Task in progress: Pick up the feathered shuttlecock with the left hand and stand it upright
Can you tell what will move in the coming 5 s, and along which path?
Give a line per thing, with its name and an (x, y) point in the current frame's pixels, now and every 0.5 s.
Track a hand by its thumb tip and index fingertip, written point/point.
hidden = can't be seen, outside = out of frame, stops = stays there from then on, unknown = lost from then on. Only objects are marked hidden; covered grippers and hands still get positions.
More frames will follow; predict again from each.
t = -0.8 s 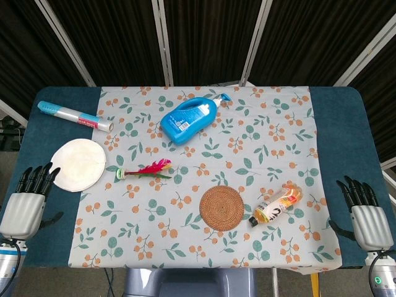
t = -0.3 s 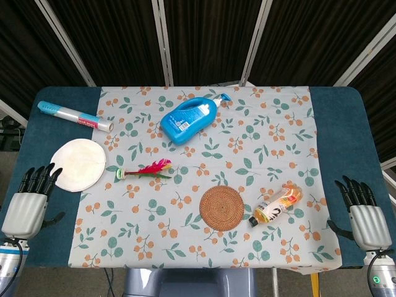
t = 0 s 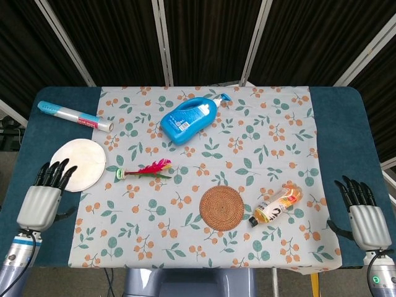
feathered shuttlecock: (145, 171) (145, 171) (145, 171) (145, 171) (142, 172) (140, 172) (140, 170) (150, 167) (158, 163) (153, 164) (142, 168)
left robot hand: (75, 209)/(77, 166) (116, 179)/(118, 171) (148, 175)/(150, 168) (159, 174)/(161, 168) (156, 174)/(158, 169) (155, 173)/(157, 168) (154, 170)/(156, 166) (158, 163)/(159, 159) (153, 158)/(153, 154) (145, 159)/(145, 155) (141, 164)/(142, 161)

